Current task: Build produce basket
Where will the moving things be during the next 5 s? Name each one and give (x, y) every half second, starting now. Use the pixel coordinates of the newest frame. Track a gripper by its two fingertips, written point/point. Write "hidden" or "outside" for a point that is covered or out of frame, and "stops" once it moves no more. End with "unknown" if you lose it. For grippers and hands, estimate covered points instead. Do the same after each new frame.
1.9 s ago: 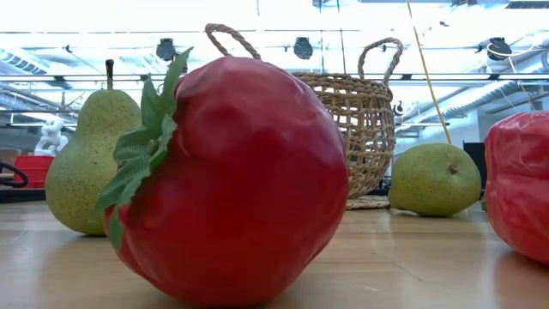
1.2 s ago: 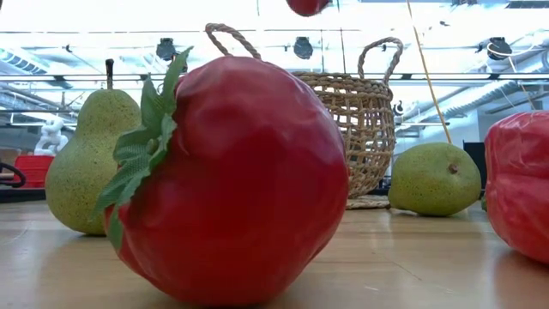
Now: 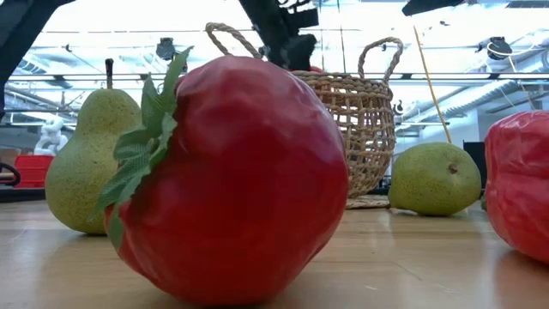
robot's left gripper: (297, 83)/(310, 87) (293, 101)/(304, 106) (293, 112)/(304, 118) (292, 115)/(305, 120) (293, 113)/(307, 118) (297, 51)/(312, 46) outside outside outside outside outside
robot's right gripper: outside/(403, 11) outside/(402, 12) outside/(403, 12) outside/(402, 11) outside/(402, 11) outside/(400, 7) outside/(401, 7) outside/(402, 16) outside outside outside

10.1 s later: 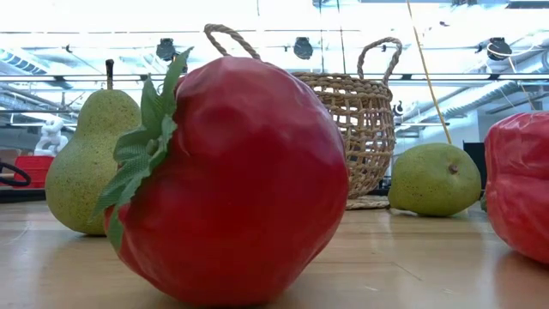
round red fruit: hidden hidden hidden hidden hidden (308, 45) (311, 77) (311, 97) stops
robot's right gripper: outside outside outside outside outside (294, 34)/(318, 45) (302, 74)/(324, 75) (299, 88)/(320, 87) (297, 87)/(318, 88) (296, 87)/(315, 88) (299, 84)/(312, 80)

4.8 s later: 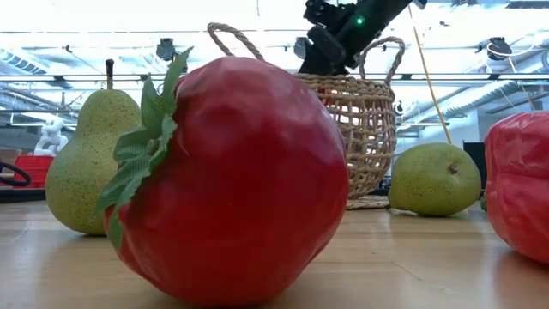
round red fruit: (309, 102) (314, 92) (319, 81) (320, 74) (315, 71) (311, 69) hidden hidden hidden hidden hidden
robot's left gripper: outside outside outside outside (274, 1)/outside (305, 47)/(307, 48) (296, 51)/(297, 51) (269, 9)/(270, 9) outside (243, 4)/(243, 3) outside
robot's right gripper: (296, 89)/(311, 87) (306, 62)/(316, 65) (312, 68)/(317, 73) (315, 71)/(317, 71) (314, 76)/(315, 73) (306, 66)/(309, 64) (307, 62)/(310, 56) (317, 13)/(321, 23) outside/(370, 26) (449, 4)/(439, 54) (405, 12)/(397, 53)

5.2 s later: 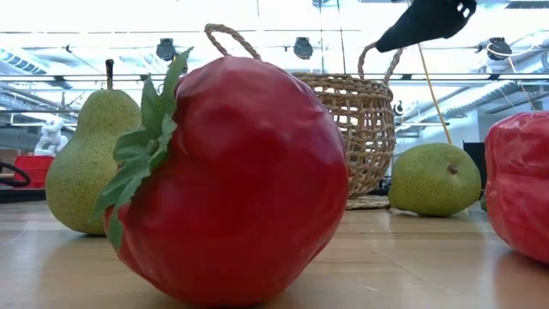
green pear: (103, 167) (103, 167) (103, 167) (103, 167) (103, 167) (103, 167) (103, 167) (103, 150) (104, 129) hidden hidden
robot's left gripper: outside (185, 17)/(181, 14) (126, 38)/(114, 32) (132, 34)/outside (125, 59)/(75, 31) (125, 63)/(88, 44) (130, 61)/(92, 42) (136, 79)/(103, 65) (124, 47)/(122, 46) outside outside
robot's right gripper: (389, 3)/(380, 49) outside/(363, 57) outside/(365, 64) (344, 1)/(359, 65) (345, 0)/(359, 65) (345, 0)/(359, 64) (345, 1)/(359, 64) (345, 1)/(359, 64) (345, 2)/(358, 63) outside/(331, 44) outside/(333, 15)

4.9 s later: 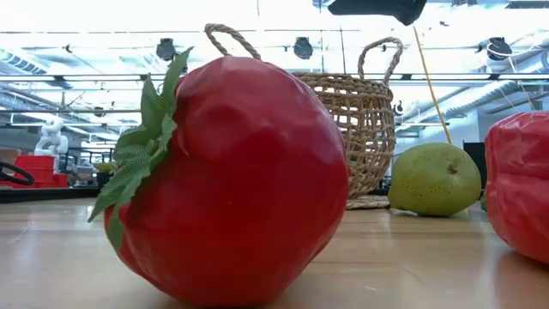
robot's right gripper: outside/(333, 15) outside/(329, 23) outside/(333, 23) outside/(344, 23) outside/(363, 43) outside/(358, 48) outside/(355, 49) outside/(352, 51) outside/(352, 51) outside/(336, 25) outside/(325, 3)

